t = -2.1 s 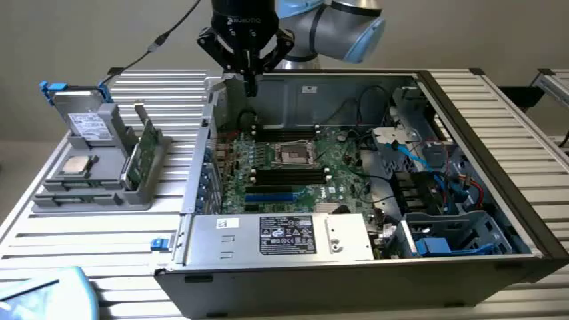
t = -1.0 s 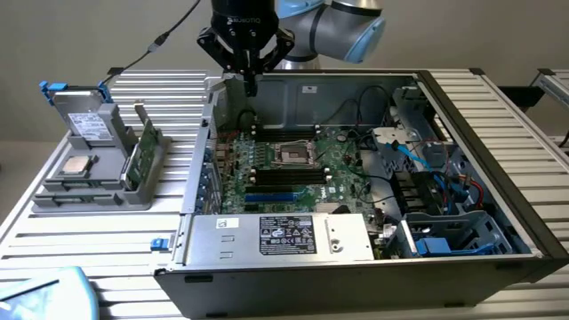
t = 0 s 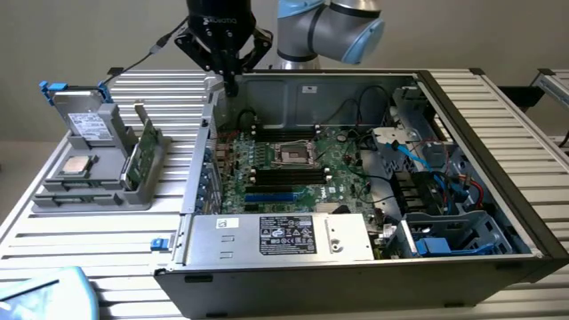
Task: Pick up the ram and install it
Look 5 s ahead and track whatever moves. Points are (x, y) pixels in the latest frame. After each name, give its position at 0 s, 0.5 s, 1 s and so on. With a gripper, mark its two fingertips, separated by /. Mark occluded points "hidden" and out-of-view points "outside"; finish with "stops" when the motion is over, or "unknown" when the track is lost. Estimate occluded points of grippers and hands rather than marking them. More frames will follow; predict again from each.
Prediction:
gripper: (232, 92)/(232, 92) (216, 93)/(216, 93) (198, 94)/(198, 94) (181, 96)/(181, 96) (167, 99)/(167, 99) (152, 102)/(152, 102) (138, 104)/(138, 104) (123, 106)/(123, 105) (108, 107)/(108, 107) (94, 109)/(93, 109) (79, 111)/(79, 111)

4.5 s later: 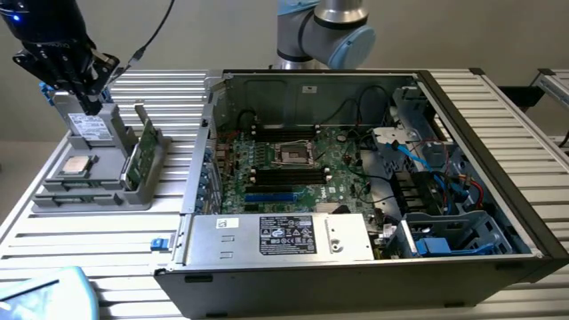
gripper: (94, 109)/(93, 109) (79, 111)/(79, 111) (67, 114)/(66, 114) (58, 120)/(58, 120) (52, 126)/(52, 126) (51, 128)/(50, 128) stops

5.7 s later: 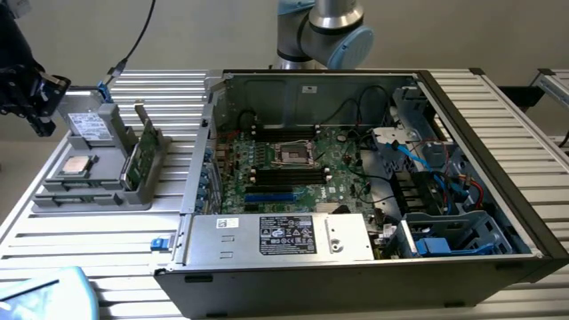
gripper: (47, 130)/(47, 130) (47, 130)/(47, 130) (46, 130)/(46, 130) (45, 131)/(45, 132) (45, 133)/(44, 133) (44, 134)/(44, 134) (45, 136)/(44, 136) (45, 138)/(45, 139) (46, 141)/(46, 142) (48, 145)/(48, 145) (50, 149)/(50, 149)

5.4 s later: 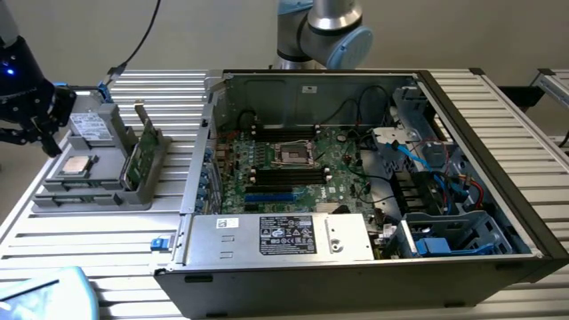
gripper: (53, 150)/(52, 151) (55, 153)/(55, 153) (57, 155)/(57, 156) (58, 157)/(58, 157) stops

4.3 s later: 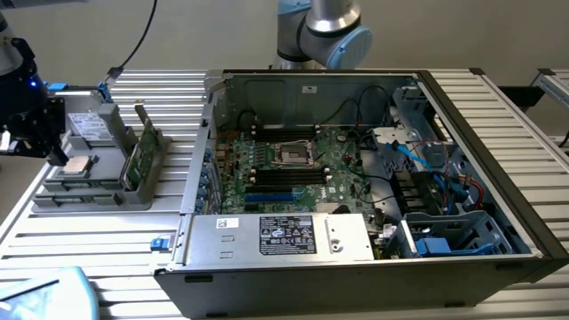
gripper: (59, 161)/(59, 161) (58, 161)/(58, 162) (58, 161)/(57, 162) (61, 157)/(55, 166) (62, 159)/(57, 168) (65, 163)/(59, 172) (66, 166)/(60, 176) (68, 169)/(62, 179) (69, 171)/(63, 180) (70, 173)/(64, 182) (71, 176)/(66, 185)

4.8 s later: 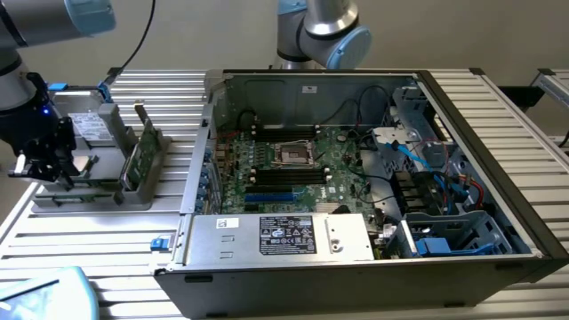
gripper: (71, 175)/(65, 184) (72, 177)/(67, 187) (73, 180)/(68, 190) (72, 183)/(67, 193) (72, 187)/(68, 196) (74, 189)/(70, 199) (75, 191)/(72, 200) (77, 192)/(73, 202) stops

